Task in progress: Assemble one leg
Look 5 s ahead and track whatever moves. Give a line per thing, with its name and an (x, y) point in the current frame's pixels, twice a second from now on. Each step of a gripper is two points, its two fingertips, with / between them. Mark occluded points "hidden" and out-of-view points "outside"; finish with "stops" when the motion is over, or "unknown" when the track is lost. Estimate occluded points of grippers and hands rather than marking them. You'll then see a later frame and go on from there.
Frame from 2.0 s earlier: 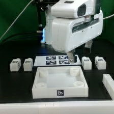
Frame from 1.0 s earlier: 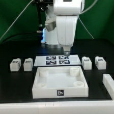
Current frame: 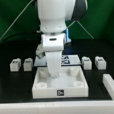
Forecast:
white square tabletop: (60, 82) (60, 82) (59, 83) (66, 86) (73, 89) (83, 90) stops
robot gripper: (56, 78)/(55, 68) (56, 73)/(56, 71) (56, 73)/(55, 71) (61, 75)/(61, 74) (66, 78)/(66, 76) (75, 80)/(75, 78) (76, 85)/(74, 75) (76, 86)/(74, 74) (77, 83)/(74, 71) (87, 70)/(92, 60) (94, 61)/(107, 55)

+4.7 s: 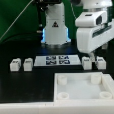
robot gripper: (93, 62)/(104, 54) (95, 60)/(110, 55) (97, 59)/(113, 56) (94, 58)/(113, 56) (91, 57)/(111, 55) (91, 56)/(111, 55) (93, 58)/(113, 57) (95, 61)/(113, 59) (93, 62)/(112, 61) (98, 62)/(106, 61) (98, 62)/(106, 61)

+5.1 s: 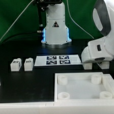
white table leg with tags: (103, 63) (103, 62) (100, 42) (103, 43) (106, 44) (102, 46) (107, 60) (108, 72) (108, 79) (107, 81) (106, 83)
robot gripper: (98, 62)/(106, 61) (98, 62)/(106, 61) (96, 42)/(108, 41) (97, 39)/(110, 37) (97, 36)/(113, 33) (93, 39)/(109, 35) (98, 53)/(113, 49) (99, 65)/(113, 61) (97, 72)/(113, 68) (94, 75)/(113, 71) (90, 78)/(113, 74)

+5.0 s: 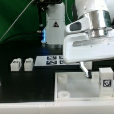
robot gripper: (90, 78)/(113, 74) (91, 77)/(113, 72) (92, 75)/(113, 70) (94, 76)/(113, 70) (93, 79)/(113, 73) (98, 78)/(113, 74) (100, 75)/(113, 77) (102, 73)/(112, 79) (101, 74)/(112, 82) (95, 77)/(113, 82) (91, 80)/(113, 78)

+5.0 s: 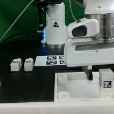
robot gripper: (91, 80)/(113, 78) (99, 78)/(113, 80) (101, 76)/(108, 85) (102, 74)/(113, 89) (98, 77)/(113, 85) (99, 78)/(113, 83) (100, 79)/(113, 82) (103, 78)/(109, 87) (104, 76)/(113, 91) (98, 78)/(113, 85) (94, 80)/(113, 80)

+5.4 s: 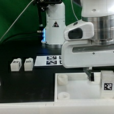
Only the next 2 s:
white square tabletop: (84, 90) (84, 89) (84, 87) (82, 88) (81, 90)
white table leg with tags: (107, 86) (106, 85) (106, 86) (105, 86) (104, 86)
robot gripper: (93, 81)/(113, 80) (98, 79)/(112, 83) (101, 78)/(108, 85) (102, 76)/(107, 88) (105, 71)/(111, 86)

